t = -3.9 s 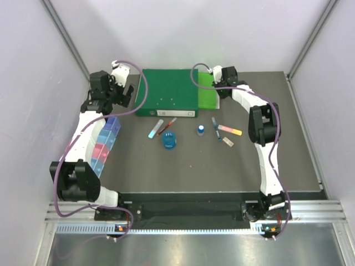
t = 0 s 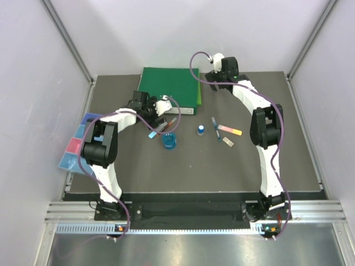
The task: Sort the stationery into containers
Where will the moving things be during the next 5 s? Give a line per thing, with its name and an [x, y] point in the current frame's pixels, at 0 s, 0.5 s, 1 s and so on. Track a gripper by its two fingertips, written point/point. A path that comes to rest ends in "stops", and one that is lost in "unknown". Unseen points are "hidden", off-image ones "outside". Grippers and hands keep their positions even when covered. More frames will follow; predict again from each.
dark green ring binder: [169, 91] [165, 91] [162, 91] [159, 91] [155, 91] [152, 92] [148, 92] [145, 92] [142, 92] [138, 92] [135, 92]
light green folder: [174, 89] [171, 89] [168, 89] [165, 89] [161, 89] [158, 89] [155, 89] [152, 89] [149, 89] [145, 89] [142, 90]
robot's left gripper: [152, 110]/[158, 124] [154, 109]/[162, 122] [155, 109]/[163, 122] [152, 105]/[162, 118] [151, 99]/[160, 113] [152, 108]/[161, 122] [152, 109]/[160, 122] [152, 107]/[159, 122] [147, 92]/[155, 108] [132, 75]/[145, 88] [124, 70]/[138, 83]
robot's right gripper: [213, 87]/[228, 78] [213, 87]/[228, 79] [214, 90]/[228, 82] [213, 96]/[226, 87] [208, 97]/[220, 86] [205, 97]/[217, 86] [204, 97]/[215, 86] [204, 97]/[216, 86] [204, 95]/[216, 85] [203, 96]/[214, 85] [191, 97]/[202, 85]

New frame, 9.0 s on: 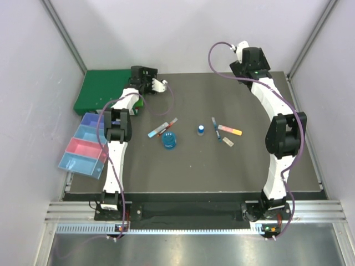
robot's left gripper: [147, 70]/[147, 85] [146, 72]/[147, 87] [169, 79]/[167, 94] [169, 85]/[163, 100] [150, 66]/[155, 85] [121, 96]/[125, 116] [110, 117]/[109, 136] [100, 127]/[97, 145] [102, 134]/[98, 151] [100, 130]/[96, 147] [97, 138]/[95, 151]
robot's right gripper: [245, 76]/[263, 66] [243, 76]/[261, 66] [242, 76]/[260, 66] [242, 76]/[260, 66] [242, 74]/[260, 64] [242, 70]/[261, 60] [237, 72]/[256, 61] [235, 74]/[253, 63] [234, 74]/[252, 63] [233, 74]/[251, 63] [228, 73]/[245, 62]

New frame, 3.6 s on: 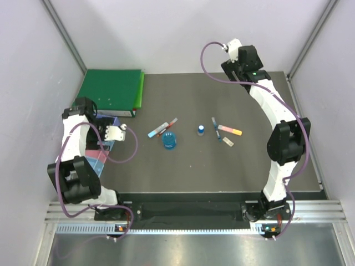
blue, pink and purple organizer tray: [90, 145] [90, 145] [90, 145] [90, 145] [90, 145] [90, 145] [94, 146] [100, 147] [111, 142] [124, 141] [135, 139]
light blue highlighter: [158, 130] [158, 130] [158, 130] [158, 130] [158, 130] [158, 130] [158, 130] [158, 130] [158, 130] [160, 130] [168, 131]
red pen: [168, 127] [168, 127] [168, 127] [168, 127] [168, 127] [168, 127] [168, 127] [168, 127] [168, 127] [168, 128] [174, 131]
robot's left gripper: [100, 131]/[97, 149] [102, 133]/[98, 150] [98, 131]/[94, 148] [98, 138]/[95, 150] [100, 140]/[99, 147] [100, 144]/[100, 145] [104, 148]/[104, 148] [112, 149]/[111, 149] [122, 143]/[122, 143] [134, 143]/[134, 143] [145, 144]/[145, 144]
robot's right gripper: [235, 74]/[253, 63] [234, 74]/[251, 63] [232, 74]/[249, 63] [228, 73]/[245, 61] [227, 74]/[244, 62] [225, 73]/[243, 61] [225, 73]/[242, 61] [224, 74]/[242, 62] [225, 77]/[241, 64] stops

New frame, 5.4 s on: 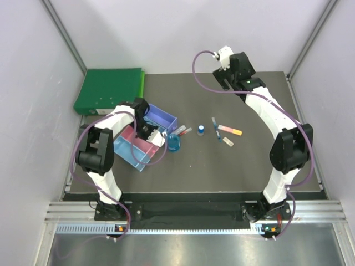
blue, pink and purple organizer tray: [145, 136] [154, 134] [156, 132] [156, 132] [156, 132] [156, 132] [156, 132] [158, 130] [164, 122] [175, 110] [189, 106]
light blue highlighter: [176, 132] [184, 131] [187, 130] stops
robot's left gripper: [153, 141]/[153, 142] [163, 138]/[163, 138] [173, 128]/[165, 139] [166, 117]/[159, 129] [159, 109]/[152, 121] [134, 101]/[134, 116] [123, 107]/[127, 121] [121, 106]/[125, 121] [122, 106]/[125, 120] [123, 105]/[125, 120] [124, 102]/[126, 117]
robot's right gripper: [227, 81]/[245, 69] [227, 83]/[245, 71] [226, 82]/[243, 71] [211, 81]/[227, 69] [183, 104]/[193, 91] [179, 110]/[187, 98] [179, 113]/[182, 107] [181, 110]/[182, 108] [188, 104]/[189, 104] [202, 99]/[203, 98] [219, 101]/[220, 101]

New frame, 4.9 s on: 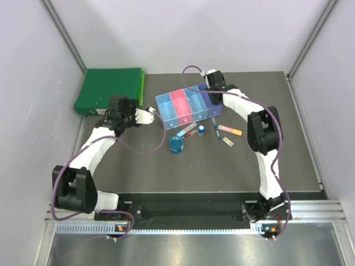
blue pen: [216, 129] [216, 129] [216, 129] [216, 129] [218, 136] [219, 140] stops
robot's left gripper: [124, 102]/[126, 117] [126, 101]/[128, 116] [127, 101]/[128, 116] [127, 99]/[128, 114] [128, 95]/[129, 110] [129, 95]/[130, 110] [137, 98]/[140, 114] [142, 104]/[145, 123] [139, 103]/[142, 122] stops
robot's right gripper: [218, 100]/[218, 100] [221, 104]/[222, 104] [218, 97]/[219, 97] [216, 102]/[217, 102] [220, 110]/[220, 110] [217, 115]/[226, 113] [213, 104]/[225, 99] [199, 118]/[209, 109] [198, 127]/[205, 119] [199, 136]/[205, 129] [199, 136]/[204, 129]

